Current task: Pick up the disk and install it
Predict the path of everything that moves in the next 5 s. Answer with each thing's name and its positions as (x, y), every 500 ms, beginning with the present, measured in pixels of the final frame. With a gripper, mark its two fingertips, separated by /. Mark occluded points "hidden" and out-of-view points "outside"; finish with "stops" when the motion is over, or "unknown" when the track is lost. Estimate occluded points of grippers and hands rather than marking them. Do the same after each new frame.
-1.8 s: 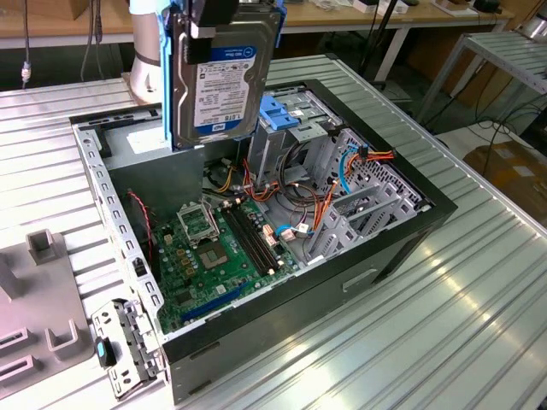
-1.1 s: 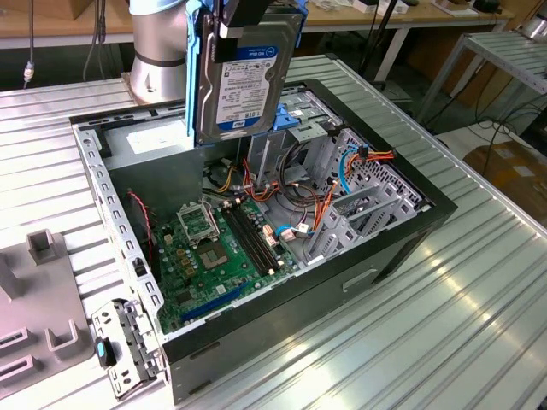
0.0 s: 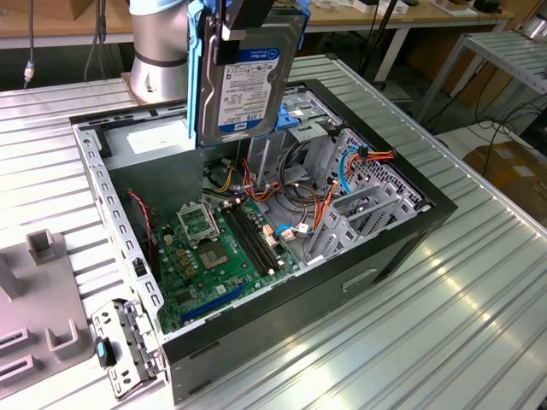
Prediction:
hard disk in blue caddy: (244, 75) (246, 77) (248, 79) (250, 81) (252, 83) (254, 84) (256, 86) (258, 88) (259, 89) (261, 91) (262, 93)
gripper: (216, 48)/(228, 63) (218, 49)/(230, 65) (220, 51)/(232, 67) (222, 54)/(234, 70) (223, 56)/(236, 72) (225, 57)/(238, 74) (227, 59)/(240, 76) (228, 60)/(241, 77) (230, 63)/(243, 80) (232, 65)/(245, 82) (233, 66)/(247, 84)

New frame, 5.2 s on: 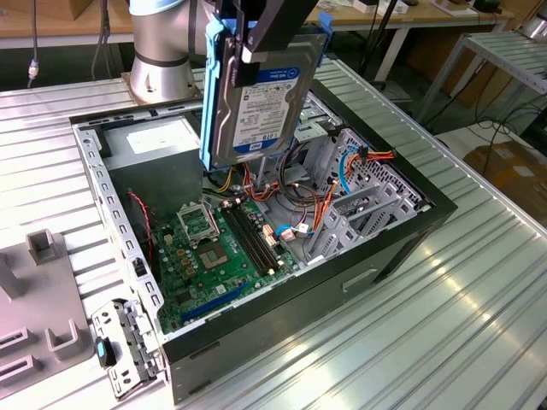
hard disk in blue caddy: (262, 94) (264, 96) (266, 98) (268, 100) (270, 103) (273, 106) (276, 109) (277, 110) (280, 112) (286, 119) (292, 121)
gripper: (234, 67)/(247, 84) (235, 69)/(249, 86) (236, 70)/(250, 88) (238, 72)/(252, 89) (241, 75)/(255, 93) (246, 81)/(260, 99) (247, 82)/(262, 101) (247, 82)/(262, 101) (249, 85)/(264, 104) (254, 90)/(269, 109) (259, 95)/(275, 115)

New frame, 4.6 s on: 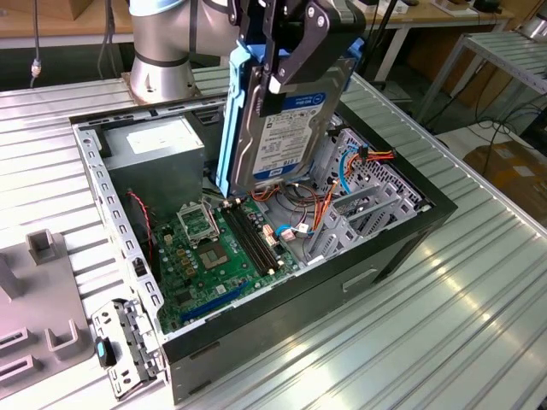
hard disk in blue caddy: (287, 120) (293, 122) (299, 123) (306, 122) (313, 120) (317, 120) (321, 120) (323, 120) (324, 120) stops
gripper: (256, 92)/(271, 112) (259, 96)/(275, 116) (270, 97)/(286, 117) (280, 96)/(296, 115) (285, 95)/(302, 115) (289, 95)/(306, 114) (294, 94)/(310, 113) (298, 94)/(315, 113) stops

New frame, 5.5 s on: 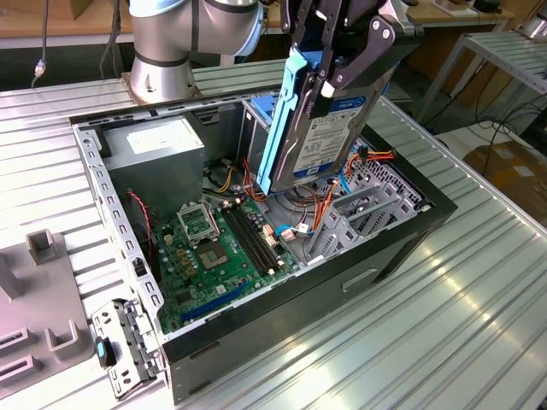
hard disk in blue caddy: (328, 120) (331, 122) (338, 122) (348, 121) (354, 124) (360, 127) (366, 128) (373, 129) (378, 130) (383, 132) (387, 133)
gripper: (302, 95)/(319, 114) (304, 97)/(321, 115) (313, 97)/(329, 115) (323, 96)/(340, 114) (330, 97)/(347, 115) (335, 102)/(352, 120) (345, 104)/(361, 121) (353, 105)/(369, 122) (358, 106)/(375, 123) (363, 108)/(379, 125) (366, 109)/(383, 126)

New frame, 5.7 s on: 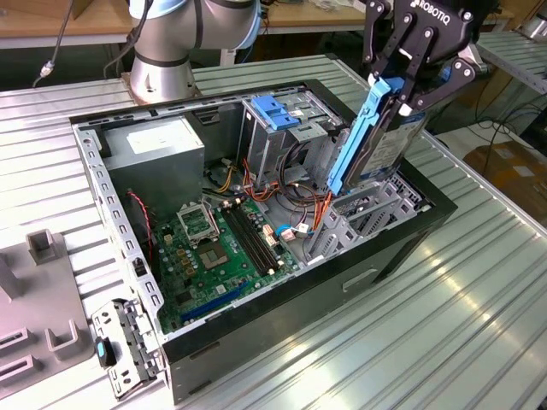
hard disk in blue caddy: (392, 134) (394, 140) (396, 145) (396, 149) (395, 152) (394, 155) (392, 159) (392, 161) (391, 163) (391, 163) (389, 166)
gripper: (375, 110)/(391, 126) (377, 114)/(393, 129) (380, 122)/(396, 137) (381, 125)/(397, 140) (380, 128)/(396, 143) (379, 131)/(395, 146) (379, 134)/(394, 149) (379, 138)/(394, 153) (379, 139)/(395, 154) stops

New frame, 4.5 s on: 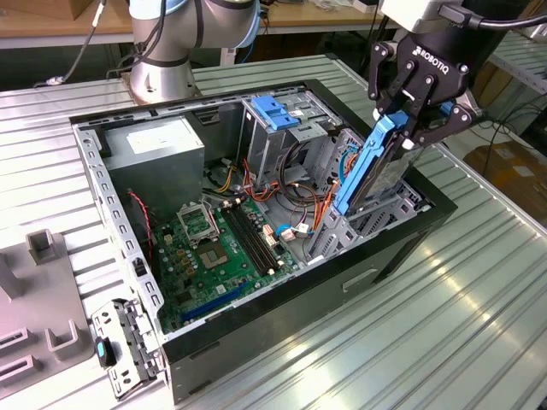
hard disk in blue caddy: (391, 163) (389, 166) (387, 170) (385, 173) (384, 176) (383, 177) (383, 177) (380, 181) (378, 185) (376, 188) (375, 190)
gripper: (379, 140)/(394, 155) (378, 143)/(393, 158) (375, 147)/(390, 162) (374, 149)/(389, 164) (373, 151)/(388, 166) (373, 152)/(387, 167) (372, 152)/(387, 167) (370, 156)/(385, 171) (369, 159)/(383, 174) (367, 163)/(381, 178) (365, 166)/(379, 181)

